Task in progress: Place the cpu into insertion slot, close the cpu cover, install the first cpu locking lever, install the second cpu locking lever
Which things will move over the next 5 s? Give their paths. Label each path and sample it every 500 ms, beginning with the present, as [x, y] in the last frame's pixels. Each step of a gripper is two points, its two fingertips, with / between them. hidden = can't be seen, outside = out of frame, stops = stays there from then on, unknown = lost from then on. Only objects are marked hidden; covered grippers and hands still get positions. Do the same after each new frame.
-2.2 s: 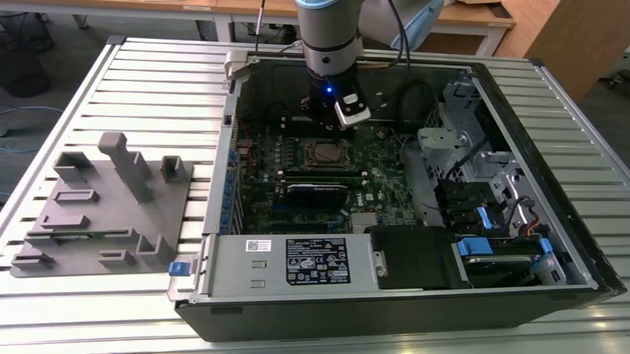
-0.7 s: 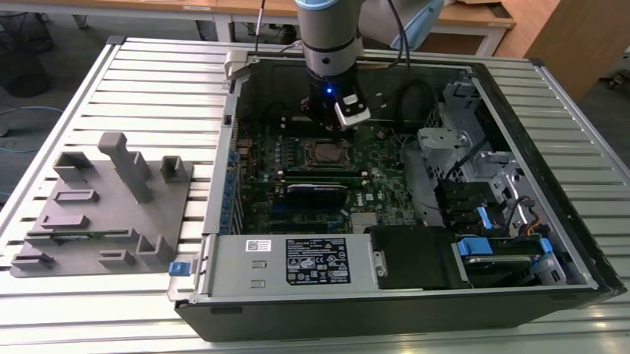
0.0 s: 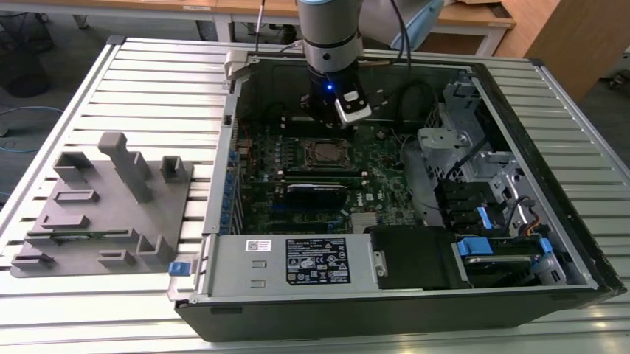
gripper: [338, 142]/[338, 142] [338, 142]/[338, 142] [338, 142]/[338, 142] [335, 142]/[335, 142] [329, 143]/[329, 143] [324, 143]/[324, 143] [324, 143]/[323, 143] [323, 143]/[323, 143] [323, 145]/[322, 145] [323, 148]/[322, 148] [323, 151]/[322, 151]

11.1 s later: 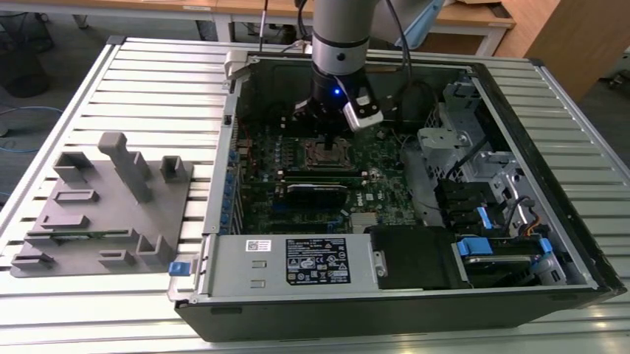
gripper: [329, 155]/[329, 155] [329, 154]/[329, 154] [330, 153]/[329, 153] [330, 153]/[329, 153] [330, 153]/[329, 153] [330, 153]/[329, 153] [331, 147]/[330, 147] [331, 142]/[331, 142] stops

